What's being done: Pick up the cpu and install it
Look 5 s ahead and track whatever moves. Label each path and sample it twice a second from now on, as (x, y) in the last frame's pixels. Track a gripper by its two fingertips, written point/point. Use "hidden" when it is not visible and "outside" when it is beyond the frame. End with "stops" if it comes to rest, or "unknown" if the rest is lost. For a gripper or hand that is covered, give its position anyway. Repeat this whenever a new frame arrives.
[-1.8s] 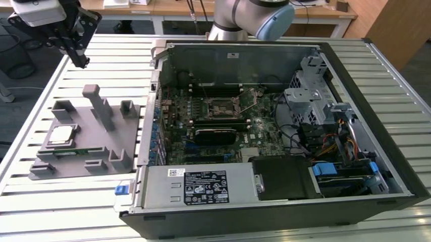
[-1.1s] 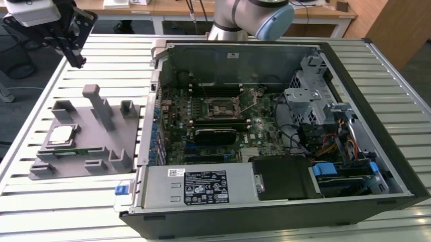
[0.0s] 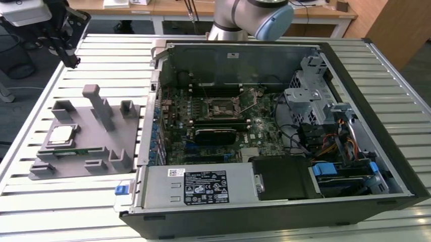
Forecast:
gripper: (78, 71)/(78, 71) (75, 71)/(75, 71) (73, 71)/(73, 71) (70, 71)/(70, 71) (68, 71)/(67, 71) (65, 71)/(65, 71) (63, 71)/(62, 71) (60, 71)/(60, 71) (57, 71)/(57, 71) (55, 71)/(55, 71) (52, 71)/(52, 71)

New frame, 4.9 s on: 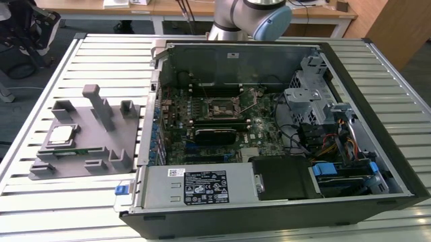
gripper: (53, 71)/(52, 71) (50, 71)/(50, 71) (48, 71)/(47, 71) (45, 71)/(45, 71) (43, 71)/(42, 71) (40, 71)/(40, 71) (38, 71)/(37, 71) (35, 71)/(34, 71) (31, 71)/(31, 71) (28, 71)/(28, 71) (27, 71)/(26, 71)

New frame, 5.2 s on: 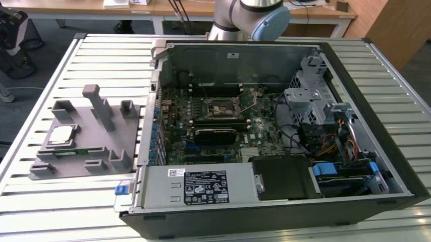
gripper: (26, 71)/(26, 71) (26, 72)/(26, 72) (27, 72)/(26, 72) (27, 72)/(26, 72) (27, 74)/(27, 74) (29, 76)/(28, 76) (30, 79)/(30, 78) (32, 82)/(32, 82) (36, 84)/(29, 84) (42, 85)/(25, 85) (48, 87)/(19, 87)

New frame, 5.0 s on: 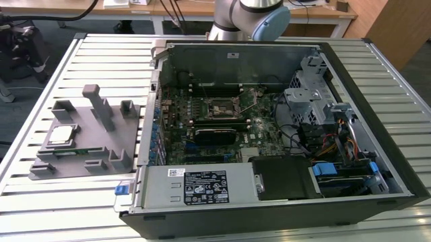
gripper: (48, 87)/(19, 87) (52, 88)/(17, 88) (55, 91)/(18, 91) (57, 94)/(20, 94) (59, 97)/(22, 98) (61, 101)/(24, 103) (63, 104)/(26, 107) (65, 107)/(28, 110) (67, 109)/(31, 112) (68, 112)/(33, 115) (70, 115)/(35, 117)

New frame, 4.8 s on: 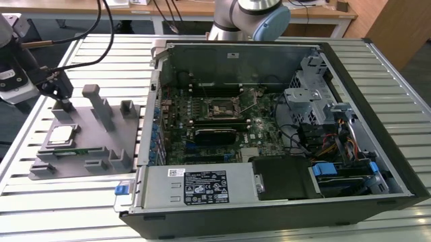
gripper: (70, 114)/(35, 117) (71, 116)/(37, 119) (72, 118)/(38, 121) (72, 121)/(38, 124) (73, 124)/(39, 127) (73, 127)/(39, 130) (73, 129)/(40, 133) (74, 131)/(42, 135) (75, 133)/(44, 136) (76, 135)/(46, 138) (76, 136)/(48, 139)

